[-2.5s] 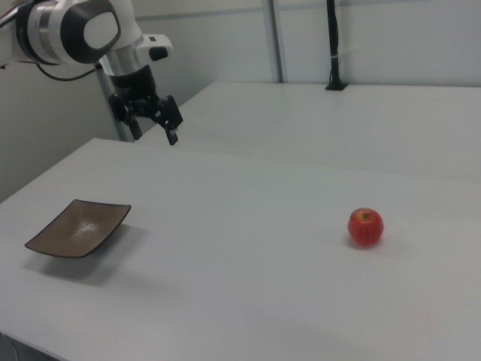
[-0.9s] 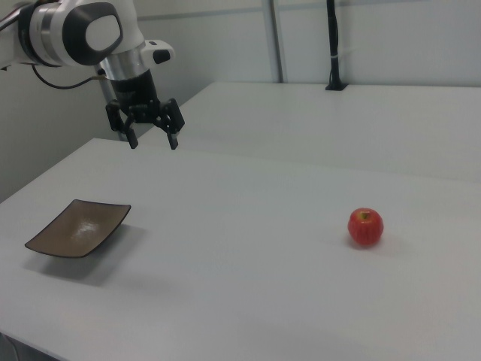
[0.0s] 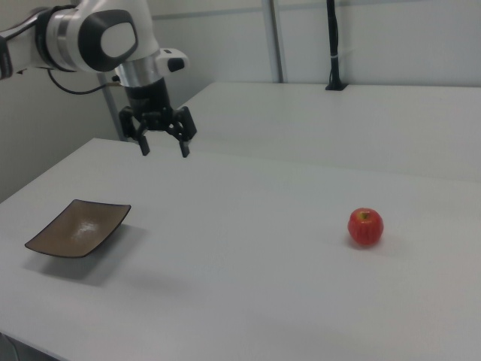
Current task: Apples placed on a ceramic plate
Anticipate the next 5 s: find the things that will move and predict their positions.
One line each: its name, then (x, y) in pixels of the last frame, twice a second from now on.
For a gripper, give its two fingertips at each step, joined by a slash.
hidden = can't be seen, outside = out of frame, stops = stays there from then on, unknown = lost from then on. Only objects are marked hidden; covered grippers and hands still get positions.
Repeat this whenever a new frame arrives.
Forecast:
red apple: (365, 226) (365, 226) (365, 226) (365, 226) (365, 225) (365, 224) (365, 219) (361, 205) (332, 165) (247, 155) (166, 152)
gripper: (185, 156)/(148, 154) (251, 152)/(214, 149) (310, 163)/(273, 162) (358, 191)/(322, 188) (371, 214)/(336, 210) (378, 222)/(343, 218) (377, 223)/(349, 221) (381, 208)/(355, 207) (349, 163)/(321, 163) (263, 147)/(234, 145) (180, 153)/(152, 153)

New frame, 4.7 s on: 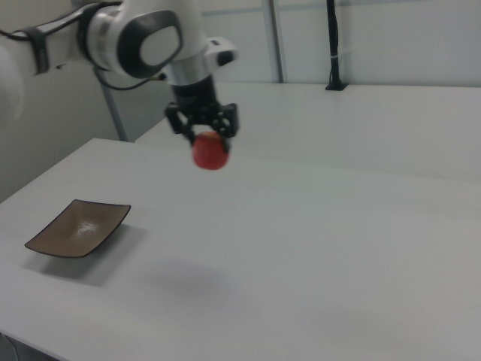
red apple: (210, 150) (133, 154) (109, 175) (93, 198) (77, 221) stops
gripper: (229, 150)/(200, 149) (148, 153)/(119, 153) (76, 176)/(48, 178) (75, 205)/(52, 205) (83, 223)/(65, 223) (88, 223)/(71, 221) (89, 222)/(72, 219) (91, 200)/(72, 195) (84, 164)/(70, 153) (105, 136)/(97, 120) (129, 147)/(112, 136)

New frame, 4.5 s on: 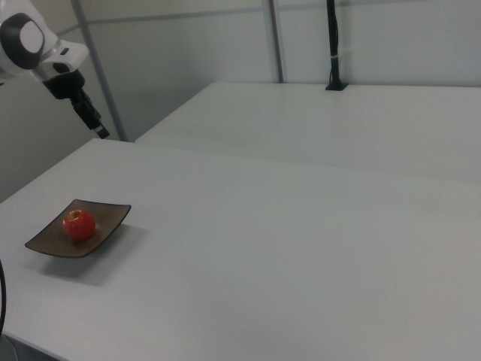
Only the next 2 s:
gripper: (106, 136)/(99, 120) (130, 147)/(112, 136) (155, 148)/(121, 144) (161, 146)/(126, 142) (159, 145)/(124, 142)

